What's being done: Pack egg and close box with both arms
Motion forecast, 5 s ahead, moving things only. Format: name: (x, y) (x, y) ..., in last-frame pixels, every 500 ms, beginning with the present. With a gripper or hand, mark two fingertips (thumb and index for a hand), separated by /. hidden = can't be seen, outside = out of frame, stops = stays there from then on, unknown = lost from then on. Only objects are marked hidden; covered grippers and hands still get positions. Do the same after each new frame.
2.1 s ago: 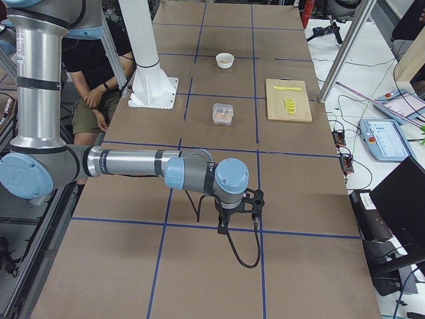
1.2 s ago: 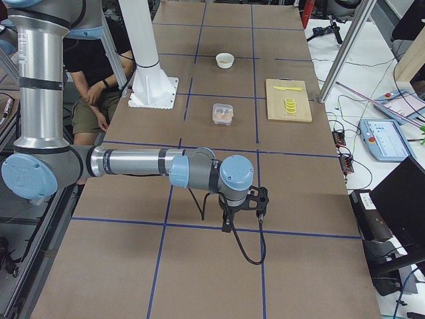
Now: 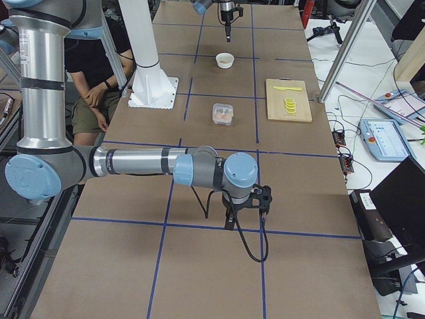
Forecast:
brown egg: (224, 62) (224, 62) (224, 62) (224, 62) (224, 62) (225, 62) (225, 61) (226, 61) (226, 70) (225, 81) (225, 93)
hand on the right: (86, 99)/(90, 106) (94, 105)/(95, 112) (101, 111)/(101, 118) (109, 117)/(106, 123) stops
robot's left gripper: (231, 45)/(231, 50) (230, 54)/(230, 59) (227, 57)/(227, 61) (226, 59)/(226, 63) (224, 60)/(224, 65) (223, 61)/(223, 65) (223, 62)/(223, 65) (224, 60)/(223, 63) (227, 54)/(227, 56) (231, 65)/(232, 66) (223, 93)/(223, 94)

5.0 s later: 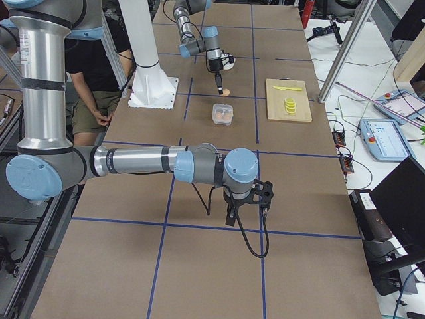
brown egg: (225, 92) (226, 100) (226, 108) (226, 116) hidden hidden (227, 118) stops
robot's left gripper: (223, 93)/(223, 94) (223, 105)/(223, 106) (225, 105)/(225, 106) (226, 94)/(226, 96) (236, 69)/(236, 72) (253, 35)/(253, 40) (261, 14)/(259, 20) (261, 7)/(258, 14) (261, 0)/(257, 7) outside/(255, 2) outside
robot's right gripper: (236, 196)/(231, 220) (237, 195)/(232, 219) (237, 194)/(232, 218) (238, 185)/(234, 208) (242, 156)/(239, 175) (230, 135)/(229, 143) (221, 120)/(221, 120) (223, 99)/(223, 99) (229, 89)/(229, 89) (246, 98)/(246, 108) (252, 140)/(253, 157)

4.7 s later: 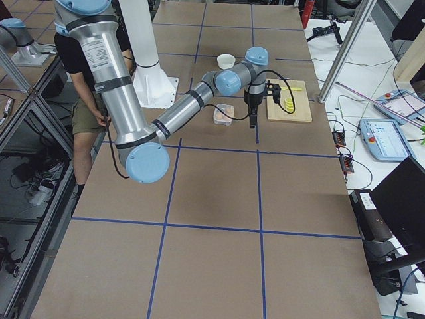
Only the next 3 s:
robot's left gripper: outside outside/(248, 0) outside/(243, 0) stops
robot's right gripper: (251, 111)/(251, 125) (247, 160)/(247, 179) (236, 187)/(236, 209) (231, 204)/(229, 227) (236, 206)/(234, 229) (238, 202)/(238, 226) (239, 202)/(238, 225)

